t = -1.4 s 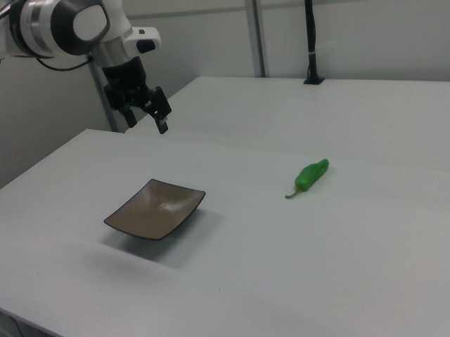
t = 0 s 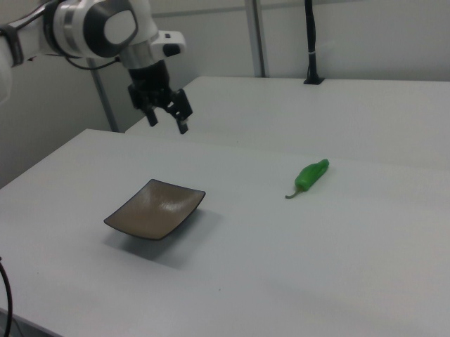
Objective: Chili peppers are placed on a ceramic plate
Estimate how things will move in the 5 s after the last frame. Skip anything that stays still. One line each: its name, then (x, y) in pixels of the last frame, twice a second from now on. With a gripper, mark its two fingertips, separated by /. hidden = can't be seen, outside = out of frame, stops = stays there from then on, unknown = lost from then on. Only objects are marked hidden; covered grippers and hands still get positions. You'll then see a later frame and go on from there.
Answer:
green chili pepper: (310, 176) (310, 176) (310, 176) (310, 176) (310, 176) (311, 176) (312, 176) (313, 173) (306, 163) (275, 142) (243, 127)
gripper: (184, 132)/(156, 125) (245, 116)/(218, 108) (286, 124)/(260, 116) (303, 142)/(278, 132) (315, 160)/(290, 151) (318, 179)/(294, 169) (321, 180)/(299, 171) (317, 178)/(306, 174) (318, 159)/(307, 155) (298, 128)/(286, 124) (250, 127)/(238, 123)

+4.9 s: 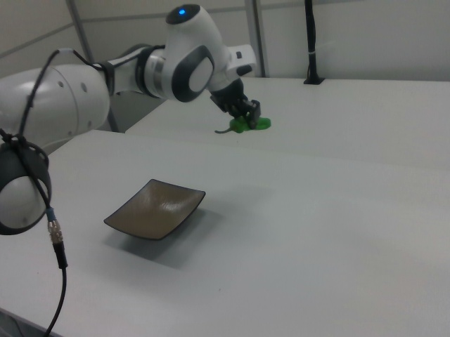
green chili pepper: (247, 124) (202, 148) (169, 169) (156, 184) (152, 191) (151, 195) (152, 204) (152, 213) (151, 214) stops
gripper: (254, 126)/(242, 122) (208, 148)/(195, 145) (170, 174)/(157, 172) (161, 187)/(148, 184) (154, 190)/(142, 187) (155, 195)/(143, 192) (157, 200)/(145, 196) (161, 201)/(139, 194) (164, 191)/(138, 184) (161, 150)/(134, 142) (157, 137)/(129, 131)

